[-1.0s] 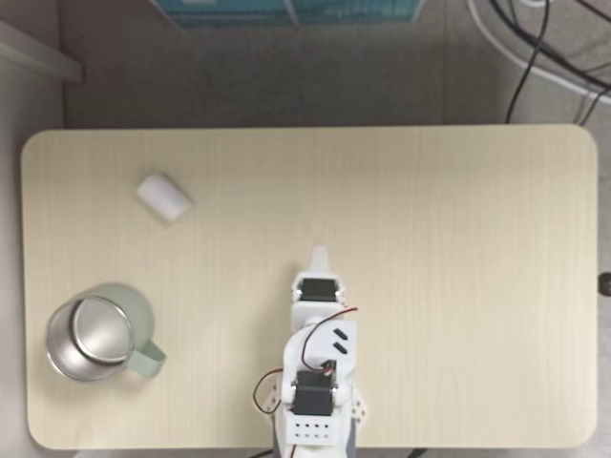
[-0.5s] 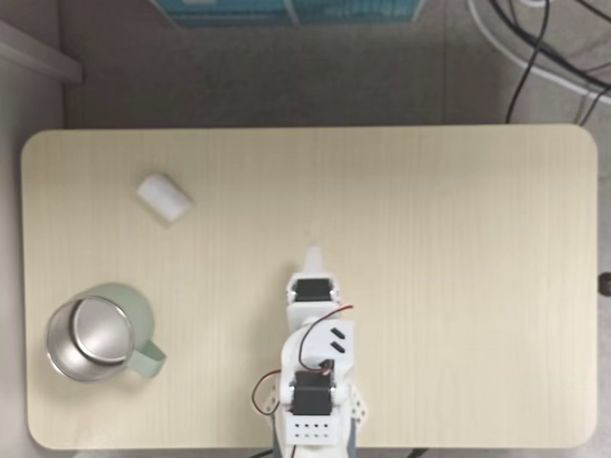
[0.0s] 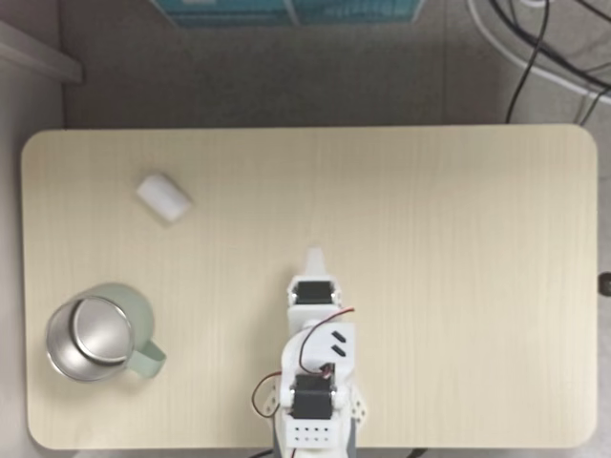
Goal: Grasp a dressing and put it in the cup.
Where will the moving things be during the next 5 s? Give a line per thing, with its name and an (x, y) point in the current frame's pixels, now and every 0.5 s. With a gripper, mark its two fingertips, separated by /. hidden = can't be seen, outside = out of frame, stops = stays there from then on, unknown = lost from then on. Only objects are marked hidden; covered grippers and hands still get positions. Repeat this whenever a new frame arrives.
white gauze dressing roll: (164, 198) (164, 198) (164, 198) hidden hidden hidden hidden hidden hidden hidden (80, 338)
white robot gripper: (316, 249)/(314, 252) (303, 238)/(292, 244) (270, 194)/(226, 190) (228, 191)/(209, 197) (186, 188)/(191, 204) (153, 186)/(177, 210) (150, 192)/(169, 209) (126, 214)/(150, 230) (100, 270)/(138, 268) (74, 327)/(126, 306) (48, 384)/(115, 344)

